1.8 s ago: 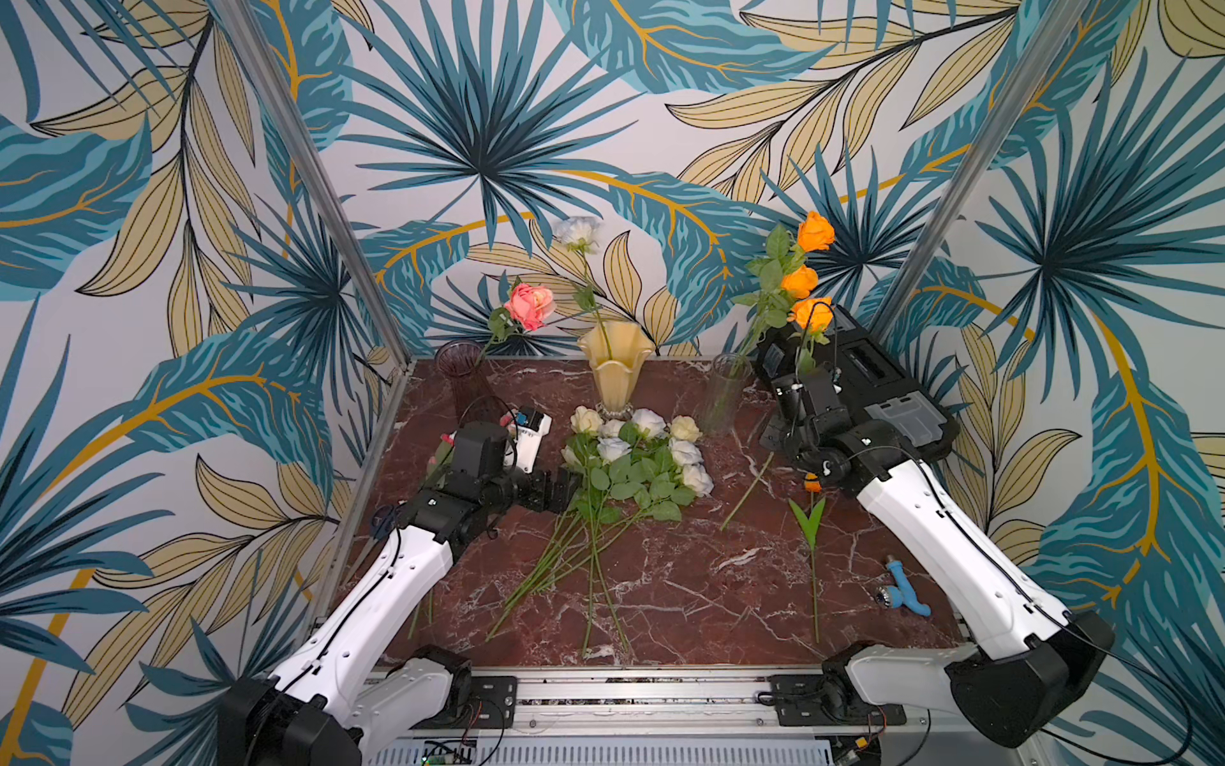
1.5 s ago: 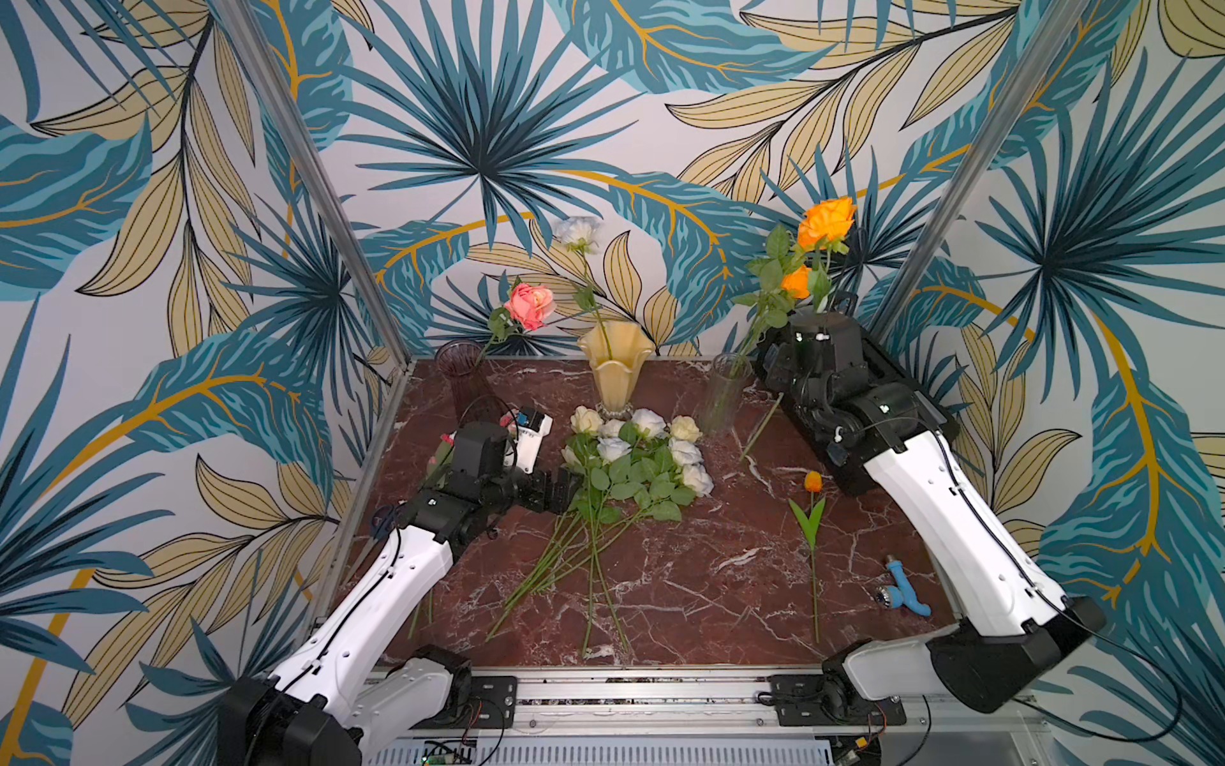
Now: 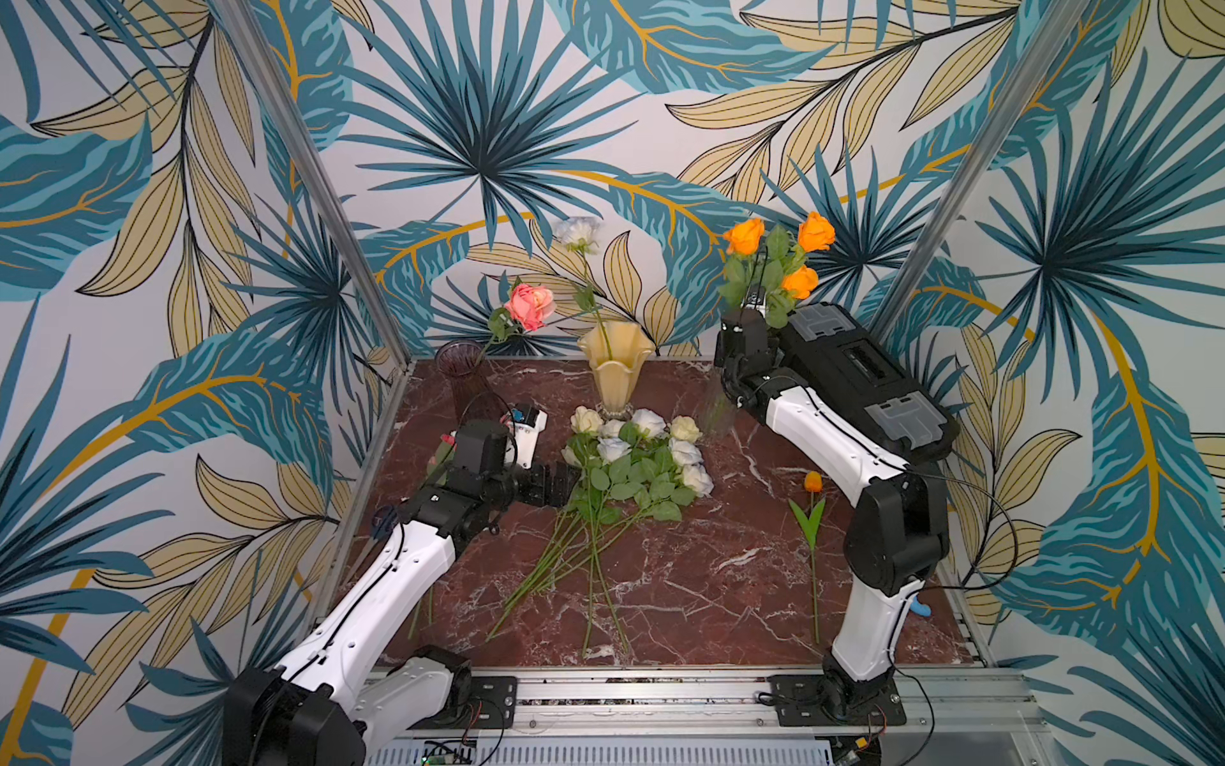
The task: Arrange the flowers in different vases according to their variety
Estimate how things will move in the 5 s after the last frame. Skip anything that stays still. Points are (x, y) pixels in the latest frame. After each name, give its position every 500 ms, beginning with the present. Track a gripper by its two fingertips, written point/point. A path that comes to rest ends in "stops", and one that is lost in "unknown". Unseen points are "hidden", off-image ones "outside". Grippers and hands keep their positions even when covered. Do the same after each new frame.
orange rose: (737, 303) (697, 339) stops
pink rose: (490, 467) (490, 467) (490, 467) (490, 467) (490, 467) (490, 467) (490, 467) (495, 440) (501, 405) (512, 360) (524, 274)
robot's left gripper: (535, 461)/(579, 471) (514, 457)/(562, 465) (472, 471)/(526, 478) (456, 494)/(503, 502) (454, 499)/(495, 507) (454, 501)/(488, 508) (464, 501)/(486, 506) (474, 502)/(476, 502) (481, 460)/(483, 461) (515, 410)/(517, 411) (526, 321)/(529, 323)
robot's right gripper: (745, 324)/(761, 326) (735, 316)/(772, 321) (744, 338)/(787, 343) (735, 378)/(777, 384) (742, 389)/(782, 396) stops

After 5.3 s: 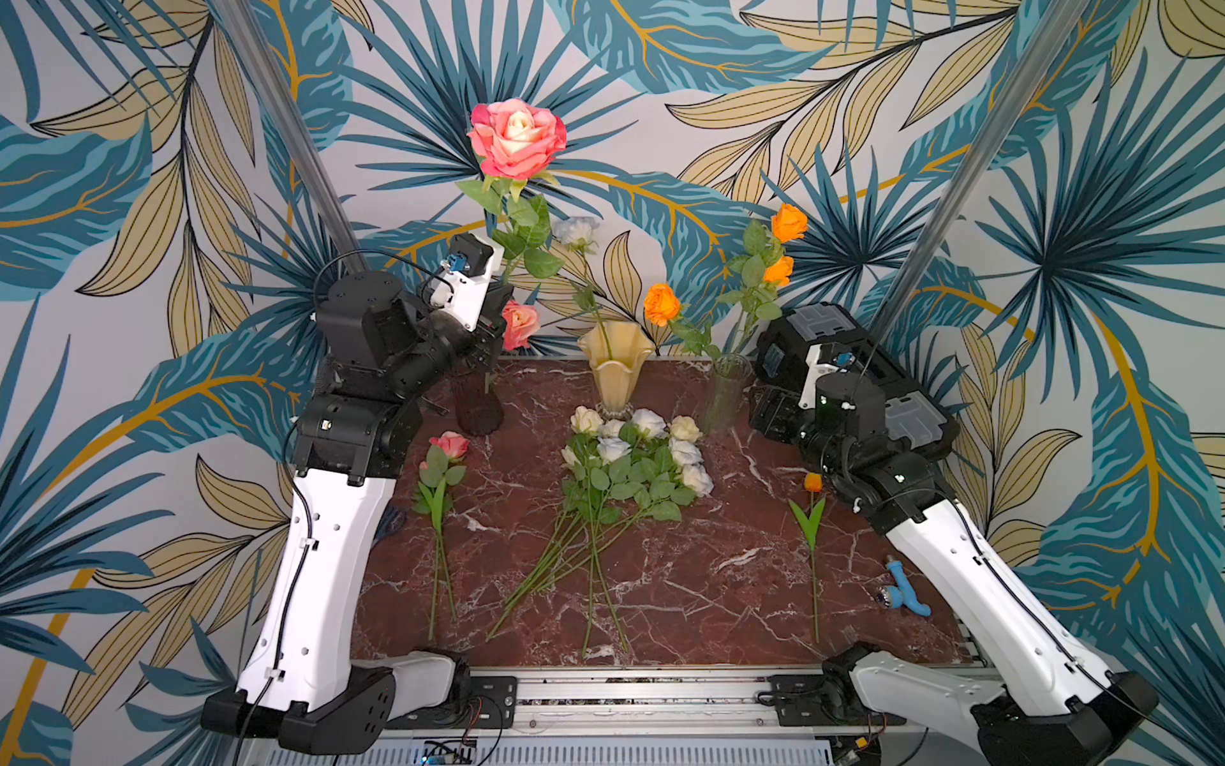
pink rose: (509, 226) (438, 199) (429, 210) (438, 250) (467, 297) (492, 312) stops
robot's left gripper: (508, 286)/(511, 288) (443, 263)/(447, 265) (438, 267)/(442, 268) (447, 271)/(450, 272) (457, 328)/(463, 330) (448, 343)/(456, 344) (458, 396)/(511, 409) (497, 414)/(545, 431) (503, 416)/(551, 435) (503, 417)/(551, 436) (503, 428)/(550, 447)
robot's right gripper: (752, 388)/(791, 397) (749, 384)/(788, 393) (757, 382)/(796, 392) (765, 378)/(805, 389) (761, 377)/(801, 388) (744, 379)/(795, 391) (765, 442)/(814, 463) (791, 526)/(839, 558) (791, 559)/(833, 592) (776, 557)/(818, 587) (758, 551)/(800, 575)

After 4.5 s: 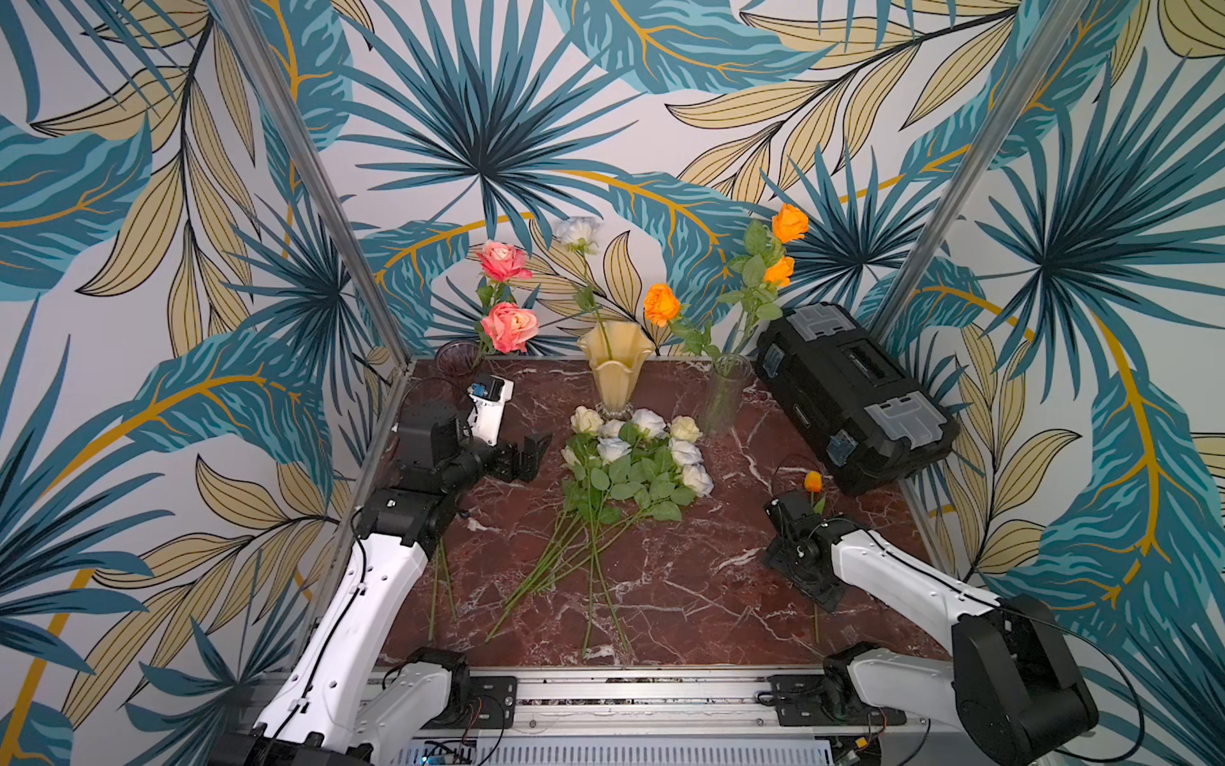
robot's left gripper: (503, 417)/(551, 436) (503, 428)/(550, 447) (501, 429)/(548, 447) (501, 429)/(548, 448) (500, 429)/(548, 449) (499, 429)/(547, 449) (498, 430)/(546, 450) (495, 431)/(543, 453) (494, 434)/(543, 456) (497, 436)/(545, 458) (505, 442)/(552, 467)
robot's right gripper: (776, 557)/(818, 587) (758, 551)/(800, 575) (781, 586)/(809, 598) (770, 574)/(802, 590) (759, 556)/(794, 574) (770, 560)/(809, 588) (761, 551)/(801, 588) (754, 548)/(790, 587) (764, 550)/(802, 589) (770, 562)/(808, 603) (743, 540)/(777, 579)

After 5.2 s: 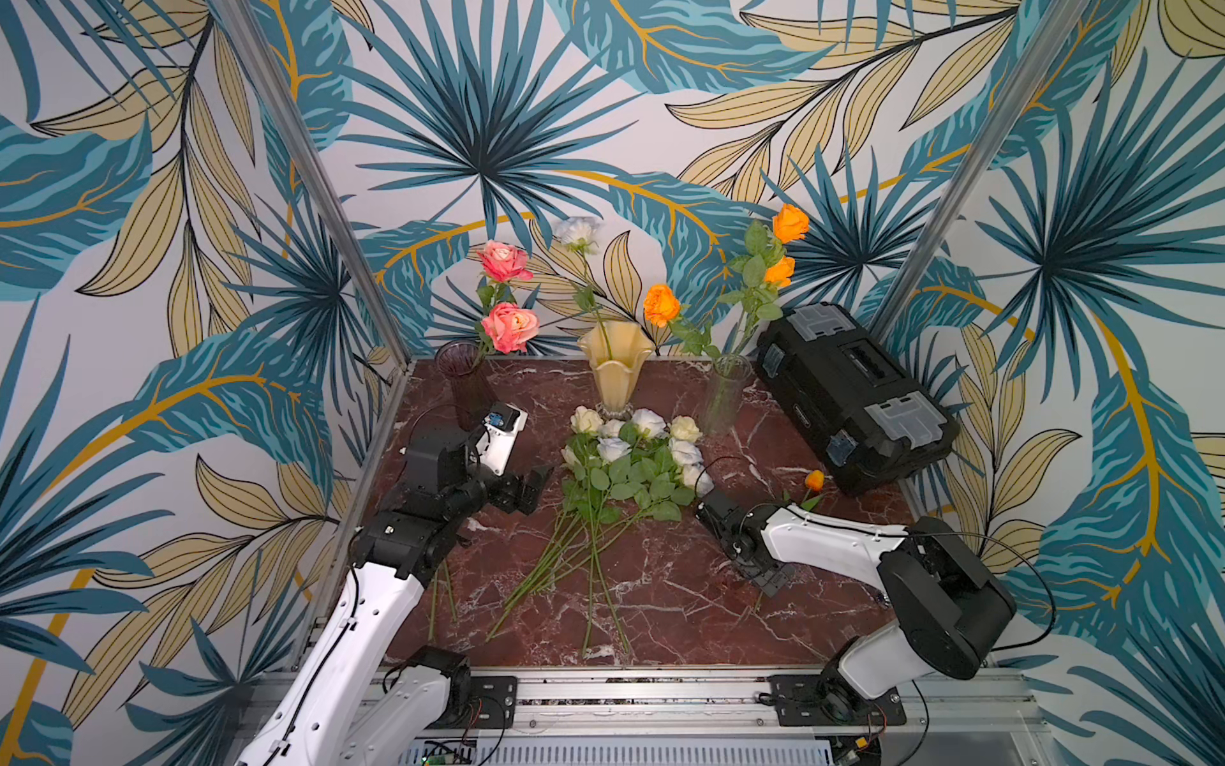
orange tulip: (790, 529) (789, 529) (789, 529) (792, 532) (795, 500) (797, 459) (784, 417) (799, 320) (797, 228) (776, 227) (764, 267)
robot's left gripper: (506, 442)/(553, 468) (506, 442)/(553, 468) (503, 440)/(551, 467) (501, 440)/(550, 466) (501, 440)/(549, 467) (499, 441)/(548, 468) (494, 445)/(544, 473) (491, 447)/(542, 475) (488, 446)/(539, 472) (483, 448)/(536, 471) (480, 458)/(533, 480)
robot's right gripper: (733, 535)/(769, 570) (743, 554)/(769, 580) (745, 588)/(761, 601) (748, 590)/(749, 591) (763, 571)/(764, 571) (763, 522)/(763, 522) (747, 494)/(748, 495) (774, 422)/(775, 422) (771, 328)/(772, 328) (760, 311)/(761, 311) (747, 340)/(748, 340)

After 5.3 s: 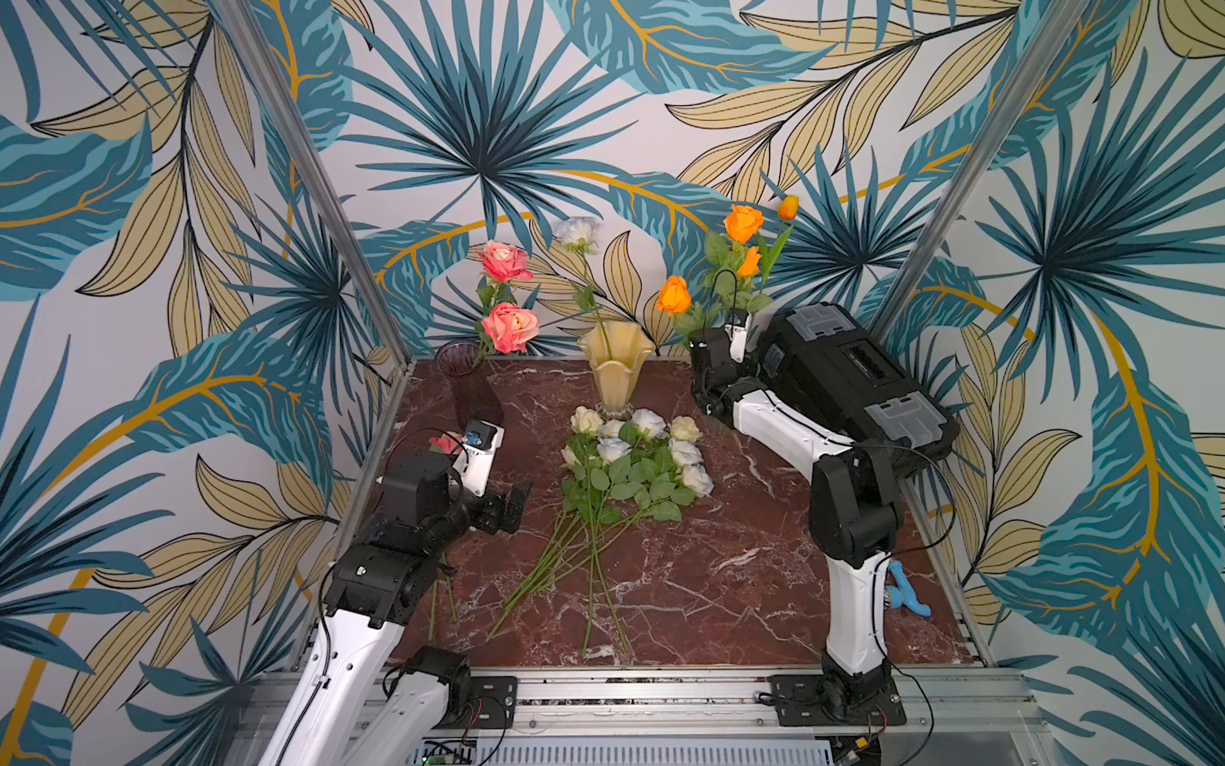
orange tulip: (764, 270) (767, 267) (755, 301) (754, 306) (754, 306) (754, 306) (754, 306) (753, 305) (752, 304) (757, 304) (764, 304)
robot's right gripper: (746, 346)/(746, 346) (754, 348)/(755, 348) (742, 341)/(759, 346) (740, 354)/(783, 367) (763, 350)/(815, 371) (802, 331)/(846, 361) (780, 316)/(814, 340) (758, 320)/(782, 338) (754, 326)/(776, 345) (756, 307)/(776, 326) (741, 316)/(755, 330)

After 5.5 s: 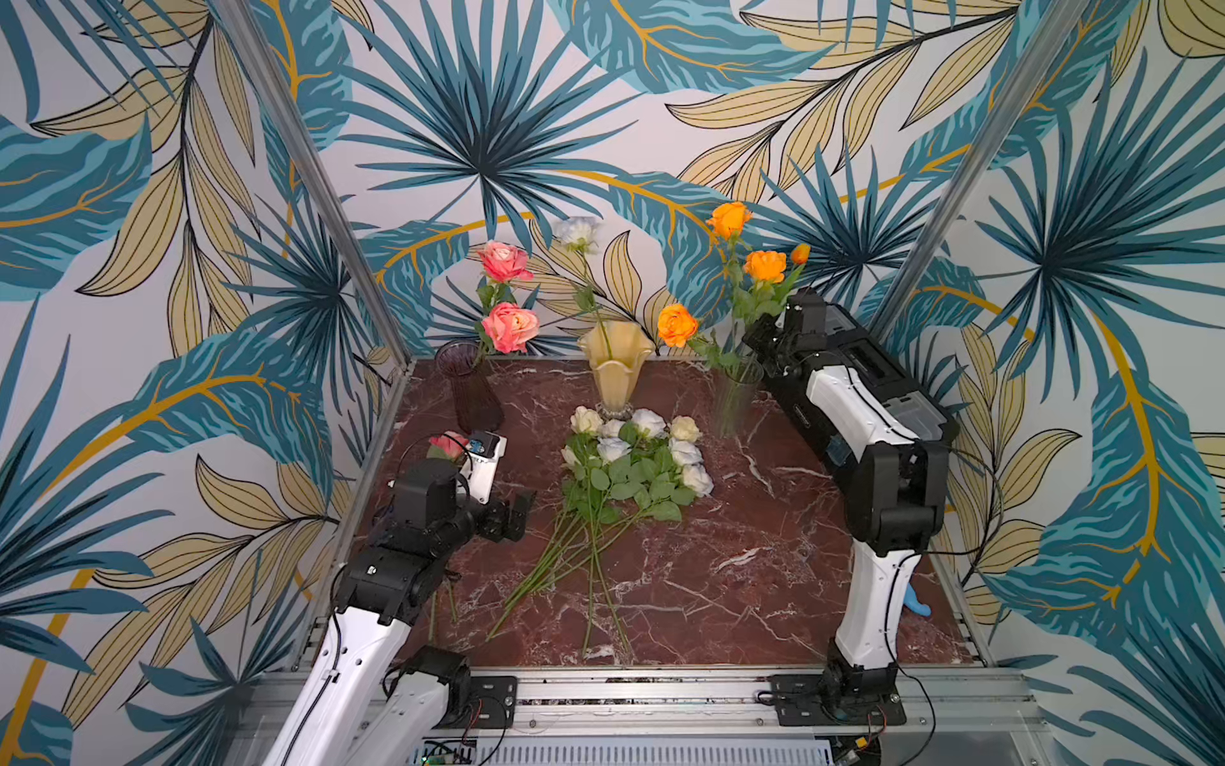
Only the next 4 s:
orange tulip: (771, 304) (765, 304) (759, 303) (755, 312) (753, 327) stops
robot's left gripper: (484, 473)/(535, 492) (488, 471)/(539, 493) (486, 472)/(536, 494) (486, 472)/(537, 494) (493, 463)/(543, 486) (495, 458)/(544, 482) (463, 476)/(516, 485) (447, 541)/(493, 525) (442, 570)/(484, 550)
robot's right gripper: (755, 319)/(755, 319) (749, 304)/(750, 304) (758, 313)/(759, 313) (738, 332)/(782, 341) (753, 325)/(802, 336) (784, 334)/(837, 351) (762, 401)/(816, 413) (725, 452)/(770, 460) (710, 454)/(749, 461)

